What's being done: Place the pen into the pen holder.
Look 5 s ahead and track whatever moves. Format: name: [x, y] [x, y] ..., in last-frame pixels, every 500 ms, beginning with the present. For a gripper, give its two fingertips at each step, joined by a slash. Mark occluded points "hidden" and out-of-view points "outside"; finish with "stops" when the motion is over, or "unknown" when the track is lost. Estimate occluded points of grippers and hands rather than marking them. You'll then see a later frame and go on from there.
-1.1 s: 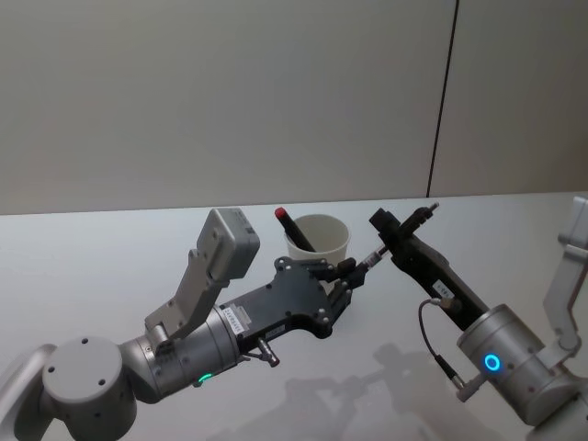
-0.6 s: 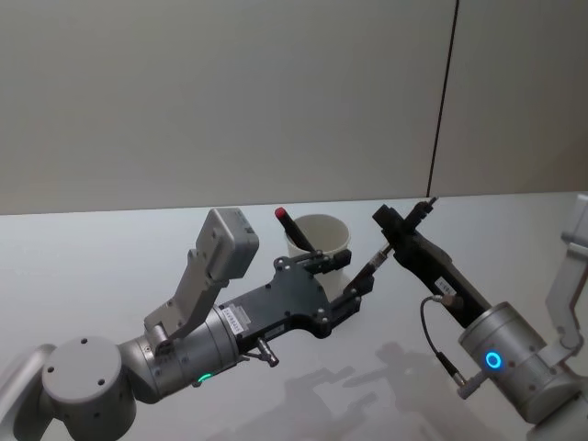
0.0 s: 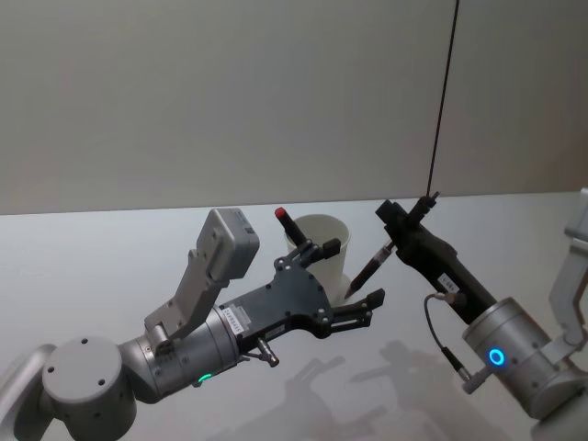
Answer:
black pen: [392, 243] [406, 226] [405, 212] [384, 204] [363, 195] hidden hidden hidden hidden hidden hidden
robot's right gripper: [384, 207]/[389, 208] [399, 192]/[406, 192] [397, 176]/[404, 174] [375, 168]/[382, 166] [347, 167]/[354, 164] [324, 165]/[331, 161] [313, 163]/[320, 159] [301, 166]/[315, 158] [287, 174]/[321, 155] [287, 174]/[330, 151] [302, 173]/[346, 150]

